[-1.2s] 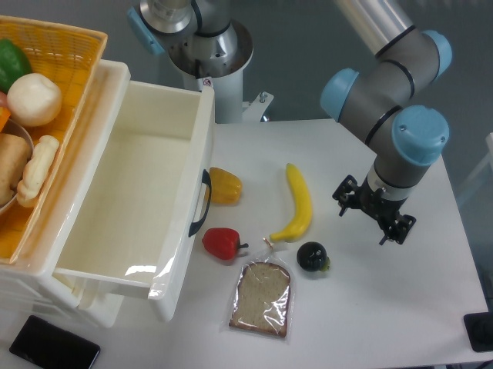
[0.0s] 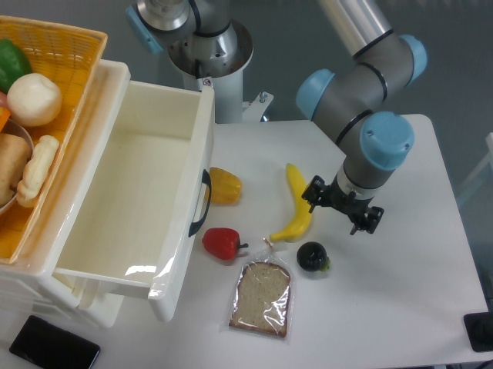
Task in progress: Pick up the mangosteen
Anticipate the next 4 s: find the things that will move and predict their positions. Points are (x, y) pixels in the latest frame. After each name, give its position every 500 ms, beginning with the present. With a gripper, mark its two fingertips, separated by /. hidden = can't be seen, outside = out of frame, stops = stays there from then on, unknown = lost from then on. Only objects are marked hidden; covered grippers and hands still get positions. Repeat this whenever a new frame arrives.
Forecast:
dark round mangosteen: (313, 257) (313, 257) (313, 257) (313, 257) (313, 258) (316, 260) (332, 259) (356, 253) (367, 248)
gripper: (352, 228)/(314, 208) (344, 251)/(306, 233) (338, 262)/(300, 244) (336, 263)/(299, 246) (330, 266)/(299, 250) (323, 263)/(308, 256) (336, 267)/(321, 260) (357, 259)/(352, 257) (375, 241)/(370, 238)

